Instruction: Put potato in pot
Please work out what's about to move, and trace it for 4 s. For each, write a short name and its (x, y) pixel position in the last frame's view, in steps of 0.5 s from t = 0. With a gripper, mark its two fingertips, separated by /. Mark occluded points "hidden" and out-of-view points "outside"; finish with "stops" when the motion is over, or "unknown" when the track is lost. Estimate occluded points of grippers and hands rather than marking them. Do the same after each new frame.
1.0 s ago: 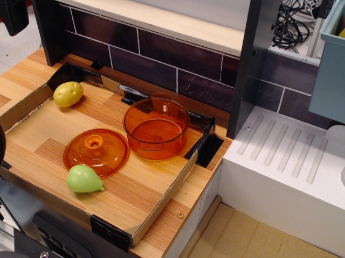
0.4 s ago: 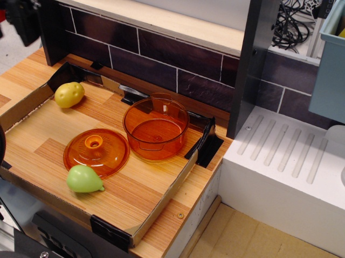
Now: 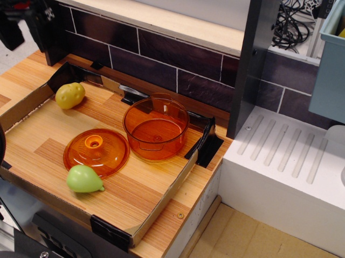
yellow potato: (71, 96) (69, 95) (70, 95) (78, 96) (79, 91) (89, 64) (127, 62) (137, 102) (153, 130)
black robot gripper: (15, 47)/(45, 52) (41, 68)/(72, 74) (59, 88)/(91, 90) (56, 95)/(85, 99) (65, 95)/(90, 95) (72, 67)/(101, 67) (108, 64)/(142, 64) (122, 83)/(161, 86) (113, 86)/(155, 89)

